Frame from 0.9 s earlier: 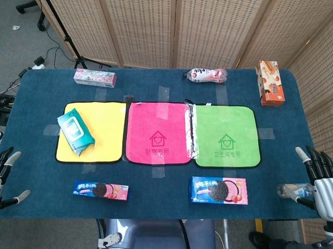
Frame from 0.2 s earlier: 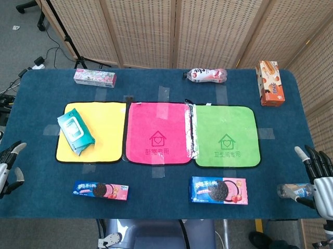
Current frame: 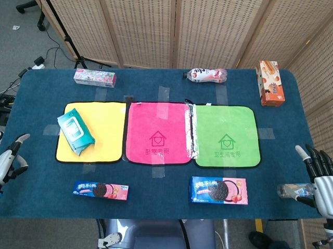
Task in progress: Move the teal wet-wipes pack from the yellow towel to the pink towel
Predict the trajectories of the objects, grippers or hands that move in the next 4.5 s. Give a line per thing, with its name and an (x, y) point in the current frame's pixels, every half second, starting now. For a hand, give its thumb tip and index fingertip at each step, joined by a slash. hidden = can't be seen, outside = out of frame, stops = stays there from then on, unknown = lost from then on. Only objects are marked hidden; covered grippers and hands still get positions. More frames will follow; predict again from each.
teal wet-wipes pack: (76, 132) (76, 132) (77, 132) (89, 133) (106, 134) (123, 136) (136, 139) (144, 141) stops
left robot hand: (18, 157)/(29, 135) (41, 134)/(47, 118) (57, 134)/(63, 119) (76, 133)/(80, 118) (96, 131)/(99, 116) (115, 132)/(118, 116) (134, 133)/(139, 117) (147, 134)/(153, 117) (139, 128)/(132, 98) (64, 152)/(49, 116)
right robot hand: (285, 188)/(297, 146) (287, 184)/(298, 143) (288, 183)/(299, 142) (289, 183)/(300, 142) (290, 183)/(303, 142) (291, 182)/(304, 141) (292, 182)/(305, 141) (293, 182)/(307, 141) (291, 183)/(304, 142) (286, 186)/(299, 144)

